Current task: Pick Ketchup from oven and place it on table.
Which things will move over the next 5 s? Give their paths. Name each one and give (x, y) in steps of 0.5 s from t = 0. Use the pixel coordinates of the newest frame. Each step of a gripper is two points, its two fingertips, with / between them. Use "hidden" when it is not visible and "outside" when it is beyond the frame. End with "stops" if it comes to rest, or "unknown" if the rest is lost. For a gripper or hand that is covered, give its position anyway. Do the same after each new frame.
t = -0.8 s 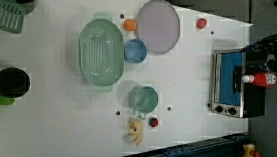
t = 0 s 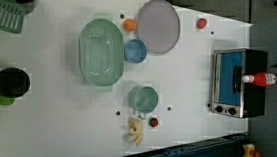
red ketchup bottle: (261, 79) (261, 79) (261, 79) (261, 79) (261, 80) hidden hidden (221, 60) (205, 69) (189, 78) (179, 82)
black robot gripper: outside outside outside (273, 70)/(268, 89) (269, 72)/(266, 88) outside outside (216, 51)/(230, 64) (201, 60)/(213, 73) (186, 70)/(196, 82) (184, 68)/(193, 81)

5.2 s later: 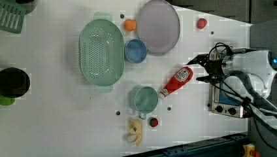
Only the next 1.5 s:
black robot gripper: (187, 64)/(196, 79) (216, 51)/(226, 69) (245, 41)/(254, 62) (251, 41)/(260, 63)

